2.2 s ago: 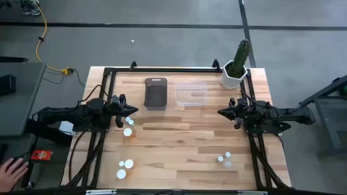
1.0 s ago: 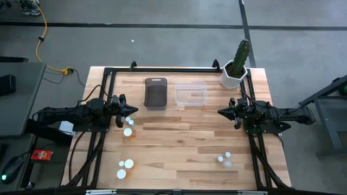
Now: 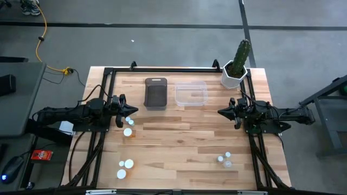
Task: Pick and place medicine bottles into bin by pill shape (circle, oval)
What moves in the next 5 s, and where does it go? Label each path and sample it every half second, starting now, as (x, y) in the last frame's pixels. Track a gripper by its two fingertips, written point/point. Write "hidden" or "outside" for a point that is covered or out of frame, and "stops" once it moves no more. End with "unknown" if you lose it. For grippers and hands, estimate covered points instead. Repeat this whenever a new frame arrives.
robot's left gripper: (138, 110)/(138, 110) (138, 110)/(138, 110) (135, 99)/(135, 99) (138, 91)/(138, 94) (128, 103)/(128, 111) (127, 110)/(126, 117) (129, 115)/(126, 121) stops

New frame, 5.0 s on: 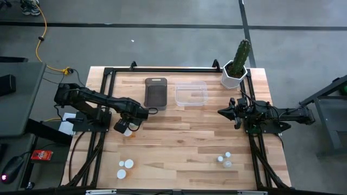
small white-capped bottle with teal label: hidden hidden hidden (141, 100) (154, 98) hidden hidden hidden hidden hidden hidden
robot's left gripper: (129, 116)/(126, 122) (128, 118)/(126, 121) (125, 110)/(124, 114) (133, 97)/(133, 102) (153, 94)/(153, 99) (153, 87)/(154, 92) (150, 86)/(151, 90) (150, 87)/(151, 91) (149, 86)/(149, 90) (148, 84)/(149, 91) (160, 75)/(163, 82)

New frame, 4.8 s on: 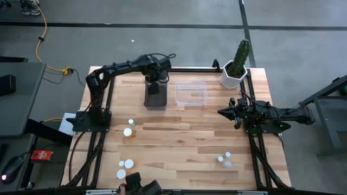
robot's left gripper: (152, 79)/(153, 86) (167, 74)/(169, 81) (150, 90)/(151, 97) (148, 89)/(148, 97) (148, 90)/(149, 98) (148, 93)/(149, 101) (141, 103)/(144, 109) (132, 113)/(136, 119) (130, 115)/(135, 122) (129, 117)/(134, 125) (129, 118)/(133, 125)
robot's right gripper: (218, 112)/(218, 112) (218, 112)/(218, 112) (218, 112)/(218, 112) (220, 103)/(220, 103) (223, 98)/(223, 98) (205, 102)/(205, 102) stops

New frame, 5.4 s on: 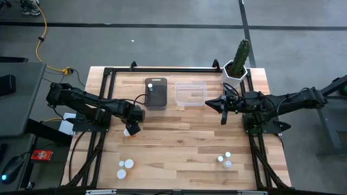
small white-capped bottle with teal label: hidden hidden (153, 100) (155, 97) (155, 88) hidden hidden hidden hidden (153, 95) (153, 95)
robot's left gripper: (130, 119)/(132, 124) (132, 118)/(133, 121) (151, 97)/(152, 101) (153, 95)/(154, 99) (154, 82)/(156, 85) (151, 90)/(153, 93) (152, 93)/(153, 96) (152, 93)/(153, 97) (151, 92)/(153, 98) (156, 86)/(160, 93) (169, 78)/(171, 87)

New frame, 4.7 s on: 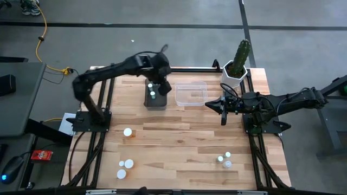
robot's left gripper: (166, 81)/(170, 88) (161, 86)/(160, 95) (149, 92)/(147, 101) (149, 92)/(147, 102) (148, 99)/(148, 99) stops
robot's right gripper: (205, 104)/(205, 104) (205, 104)/(205, 104) (205, 104)/(205, 104) (205, 103)/(205, 103) (205, 102)/(205, 102) (210, 132)/(211, 126) (227, 159)/(232, 156) (227, 156)/(234, 153) stops

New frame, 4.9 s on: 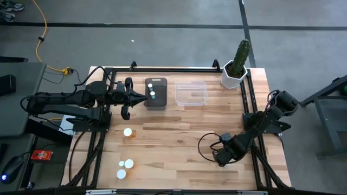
small clear white-capped bottle: hidden hidden hidden (213, 128) (200, 114) (190, 106) (190, 106) (195, 93) hidden hidden hidden
robot's right gripper: (226, 156)/(231, 154) (227, 156)/(230, 154) (227, 148)/(231, 146) (213, 128)/(216, 126) (200, 116)/(201, 112) (194, 107)/(195, 104) (194, 108)/(195, 104) (197, 94)/(200, 91) (198, 91)/(200, 89) (197, 90)/(199, 87) (200, 90)/(203, 87)

